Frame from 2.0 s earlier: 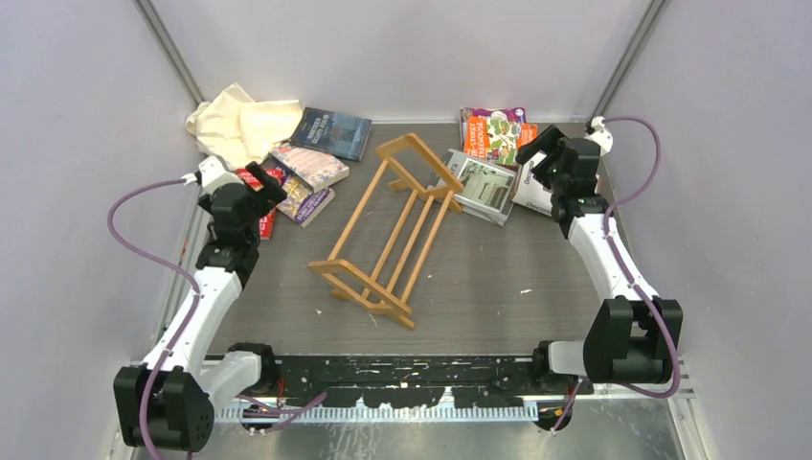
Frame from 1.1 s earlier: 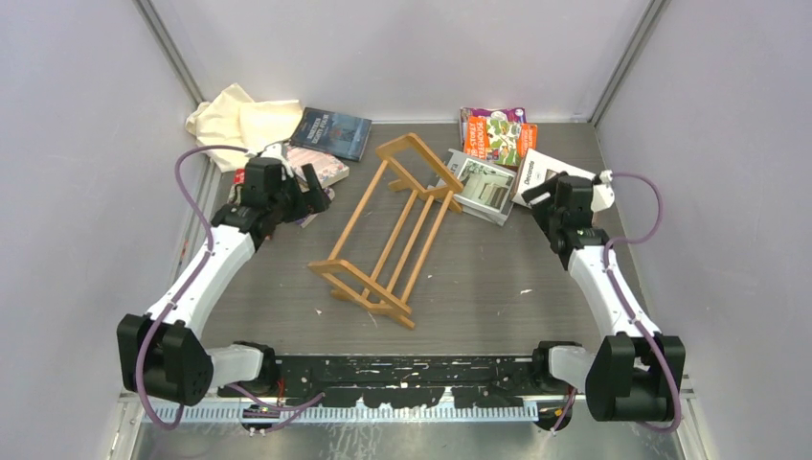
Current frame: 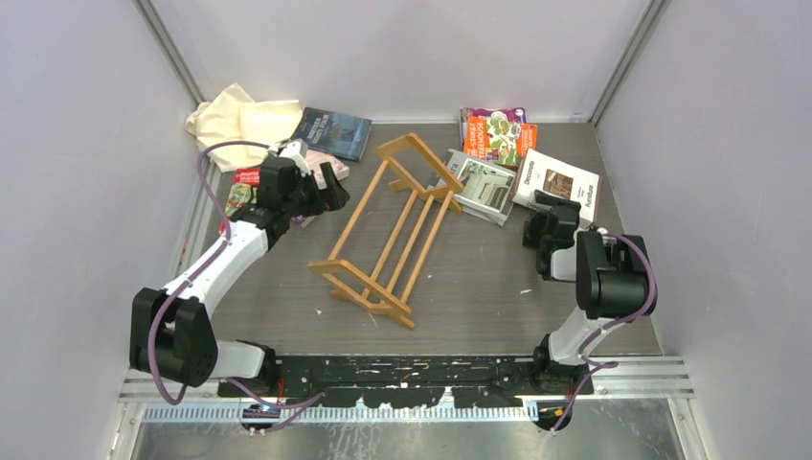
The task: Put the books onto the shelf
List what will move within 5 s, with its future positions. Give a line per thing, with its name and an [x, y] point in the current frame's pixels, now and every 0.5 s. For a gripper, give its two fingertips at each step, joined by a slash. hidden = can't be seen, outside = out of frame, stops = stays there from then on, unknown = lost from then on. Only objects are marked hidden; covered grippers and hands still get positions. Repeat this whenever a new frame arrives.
white Decorate book: [556, 186] [556, 186] [558, 186] [559, 185] [560, 183] [561, 183] [562, 178] [563, 172] [554, 153] [495, 137] [430, 152]
robot's right gripper: [539, 192]/[530, 221] [537, 191]/[531, 208] [546, 180]/[543, 193] [536, 196]/[533, 224] [533, 194]/[529, 223] [537, 180]/[532, 209] [540, 179]/[537, 188] [542, 178]/[542, 188] [538, 174]/[541, 183] [483, 160]/[491, 165] [435, 180]/[445, 179]

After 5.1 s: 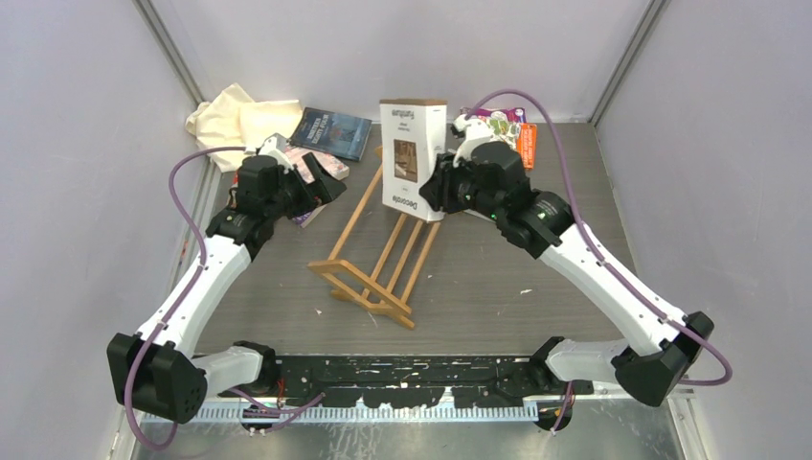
white Decorate book: [414, 159] [404, 171] [395, 177] [399, 179] [403, 181] [402, 180] [399, 176] [400, 175] [401, 173] [403, 168] [405, 166]
robot's left gripper: [316, 199]/[344, 185] [331, 192]/[355, 181] [346, 194]/[366, 184] [359, 196]/[378, 186] [367, 198]/[387, 189] [368, 199]/[388, 190] [371, 199]/[390, 191] [378, 199]/[398, 192] [382, 201]/[403, 195] [393, 192]/[414, 186] [398, 192]/[418, 185]
robot's right gripper: [422, 189]/[433, 187] [412, 201]/[423, 195] [408, 203]/[417, 196] [410, 208]/[420, 200] [417, 207]/[428, 199] [413, 204]/[424, 196] [412, 199]/[421, 191] [408, 197]/[419, 188] [412, 201]/[436, 185] [424, 189]/[450, 175] [431, 184]/[459, 172]

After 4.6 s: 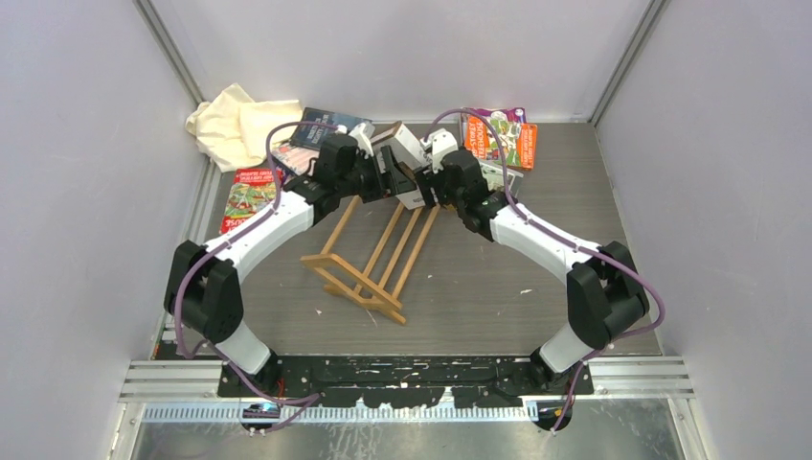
grey ianra book: [481, 186] [481, 186] [481, 186] [481, 186] [481, 186] [481, 186] [479, 185] [477, 183] [481, 182] [496, 187] [509, 180]
robot's left gripper: [395, 192]/[415, 186] [398, 192]/[418, 186] [401, 201]/[419, 196] [392, 203]/[411, 199] [387, 204]/[408, 200] [386, 207]/[406, 203] [384, 207]/[405, 203] [382, 209]/[403, 205] [378, 208]/[399, 204] [382, 211]/[403, 207] [389, 211]/[411, 206]
robot's right gripper: [427, 187]/[454, 174] [432, 185]/[460, 173] [443, 175]/[474, 167] [519, 163]/[547, 178] [519, 178]/[537, 197] [510, 172]/[523, 189] [511, 166]/[522, 180] [516, 171]/[516, 172] [520, 173]/[520, 173] [538, 162]/[538, 162] [550, 157]/[550, 157]

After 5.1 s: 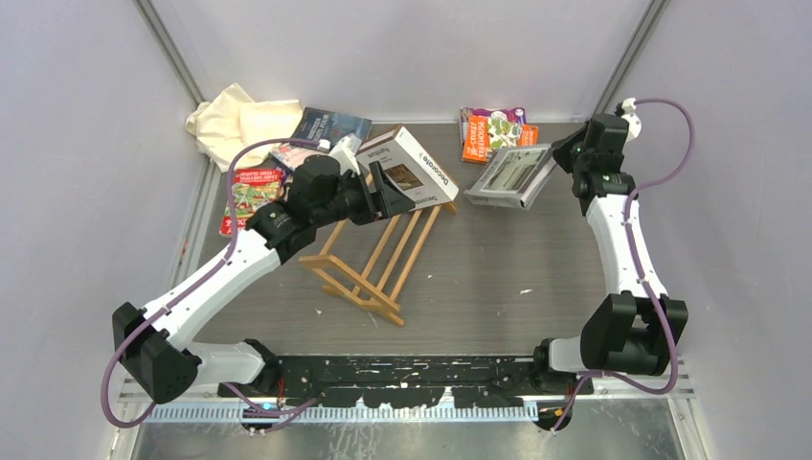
grey ianra book: [513, 175] [524, 143] [509, 122] [469, 112] [451, 118] [438, 123] [429, 128] [419, 126] [413, 130] [409, 139] [399, 137]
robot's left gripper: [392, 209]/[414, 203] [405, 208]/[425, 196] [423, 191]/[435, 169] [428, 172]/[434, 141] [422, 164]/[425, 132] [421, 151]/[416, 124] [402, 154]/[401, 139] [390, 153]/[391, 144] [389, 156]/[391, 149] [381, 155]/[386, 148] [371, 149]/[378, 142]
robot's right gripper: [556, 146]/[556, 146] [576, 107]/[576, 107] [573, 86]/[573, 86] [534, 75]/[534, 75] [515, 77]/[515, 77] [505, 87]/[505, 87] [496, 104]/[496, 104] [493, 105]/[493, 105] [485, 102]/[490, 112] [481, 105]/[491, 119] [463, 122]/[483, 131]

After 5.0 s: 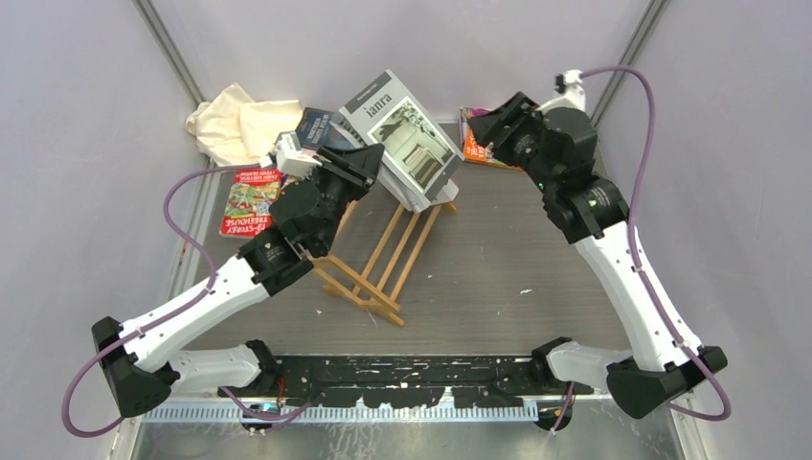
grey ianra book: [400, 137] [395, 141] [390, 145] [390, 144] [387, 142] [379, 138] [379, 141] [379, 141] [371, 144] [359, 155] [364, 170]
robot's left gripper: [372, 151]/[379, 144] [366, 142]/[375, 135] [368, 147]/[378, 141] [367, 146]/[376, 140] [360, 145]/[368, 140] [352, 143]/[361, 136] [315, 147]/[340, 121] [285, 155]/[310, 122] [279, 173]/[302, 138] [272, 176]/[293, 140] [279, 185]/[301, 151]
robot's right gripper: [471, 120]/[489, 131] [416, 176]/[443, 166] [395, 195]/[425, 178] [378, 203]/[406, 184] [372, 197]/[398, 180] [380, 185]/[393, 177] [375, 188]/[387, 179] [383, 187]/[395, 178] [388, 180]/[400, 173] [380, 197]/[391, 189] [383, 203]/[392, 196]

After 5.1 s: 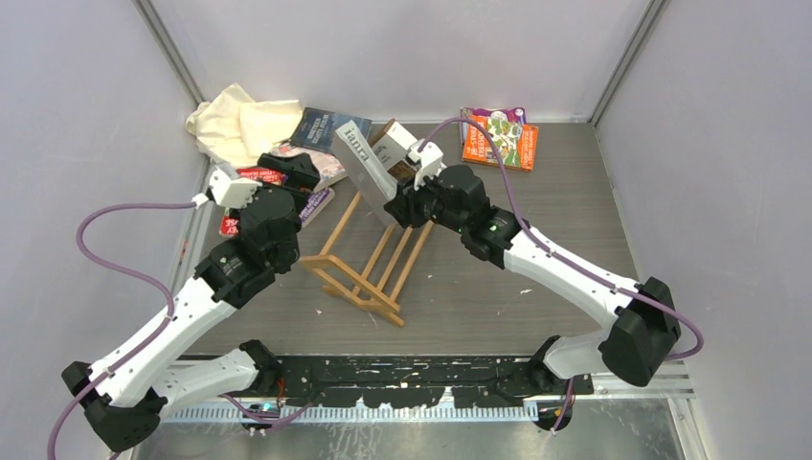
grey ianra book: [368, 174] [376, 183] [392, 201] [397, 224] [394, 226] [354, 232] [339, 234] stops
robot's left gripper: [281, 187]/[303, 153] [285, 187]/[306, 154] [294, 187]/[312, 154] [298, 192]/[316, 159] [296, 193]/[313, 160] [298, 193]/[315, 160] [296, 200]/[319, 168] [266, 209]/[280, 173] [291, 233]/[302, 200] [294, 232]/[308, 202] [298, 234]/[313, 207]
robot's right gripper: [387, 205]/[396, 198] [392, 208]/[401, 202] [402, 212]/[418, 203] [409, 214]/[426, 205] [407, 216]/[424, 210] [409, 235]/[425, 231] [415, 222]/[432, 220] [424, 174]/[447, 174] [434, 153]/[458, 152] stops

